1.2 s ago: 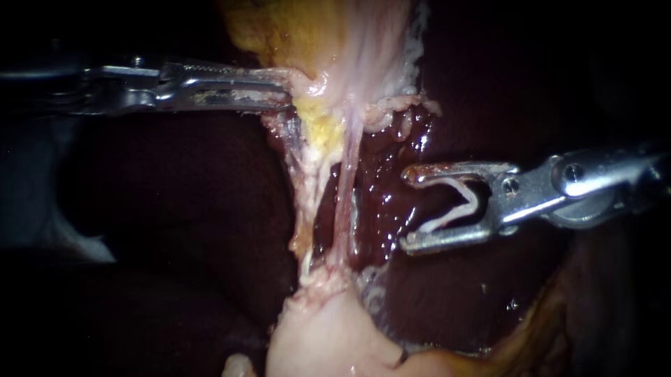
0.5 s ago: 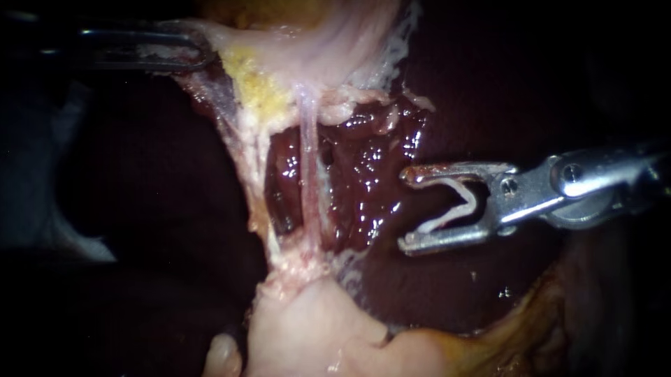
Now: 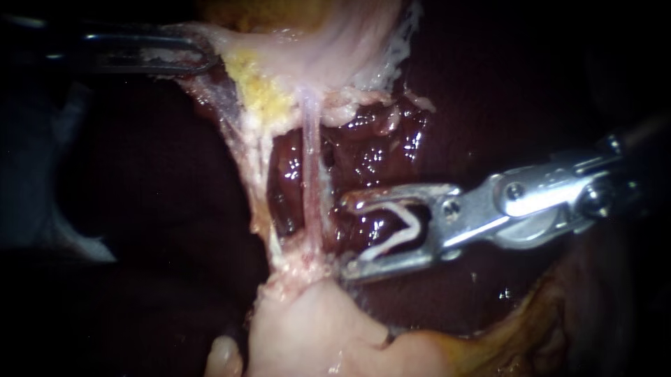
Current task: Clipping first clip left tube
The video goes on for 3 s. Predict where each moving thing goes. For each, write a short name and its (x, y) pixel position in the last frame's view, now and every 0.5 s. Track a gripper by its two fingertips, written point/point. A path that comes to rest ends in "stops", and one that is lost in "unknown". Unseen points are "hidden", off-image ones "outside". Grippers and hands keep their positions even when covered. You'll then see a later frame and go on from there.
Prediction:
white surgical clip: (390, 229) (351, 231) (315, 234) (284, 245) (262, 262) (248, 272) (239, 281)
right gripper: (345, 199)/(344, 271) (310, 205)/(308, 272) (278, 211)/(274, 274) (250, 225)/(245, 285) (228, 242)/(222, 300) (214, 255)/(205, 309) (206, 265)/(194, 319)

